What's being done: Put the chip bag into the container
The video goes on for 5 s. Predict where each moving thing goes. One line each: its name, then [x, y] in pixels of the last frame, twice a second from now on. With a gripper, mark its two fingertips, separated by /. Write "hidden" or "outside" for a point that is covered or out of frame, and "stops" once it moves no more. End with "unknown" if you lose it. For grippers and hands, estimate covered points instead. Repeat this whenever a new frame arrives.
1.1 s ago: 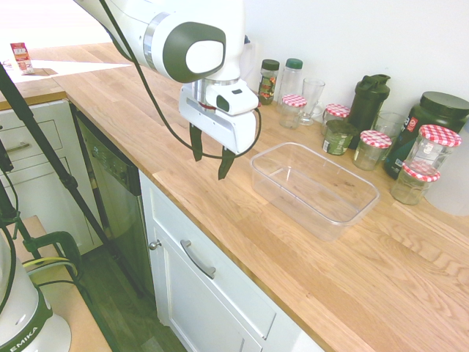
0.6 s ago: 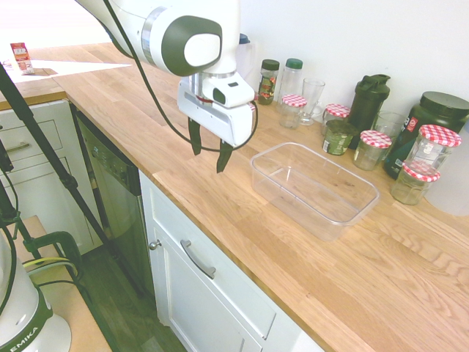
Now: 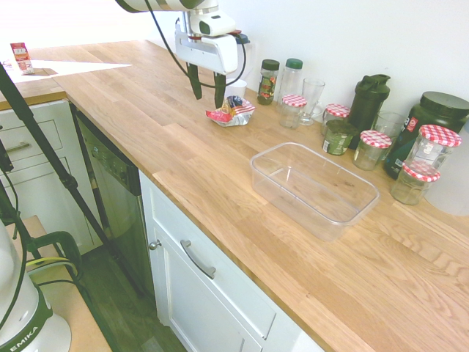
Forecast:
red crumpled chip bag: [231, 112] [231, 112] [231, 112] [231, 113] [230, 113] [229, 114] [239, 113] [274, 112] [305, 121] [321, 157] [331, 178]
gripper: [220, 106]/[201, 97] [235, 91]/[217, 86] [242, 98]/[224, 93] [246, 101]/[228, 96] [242, 105]/[228, 101] [236, 107]/[232, 106] [236, 99]/[235, 99] [257, 76]/[257, 76] [319, 110]/[319, 110] [344, 155]/[344, 155] [335, 167]/[335, 167]

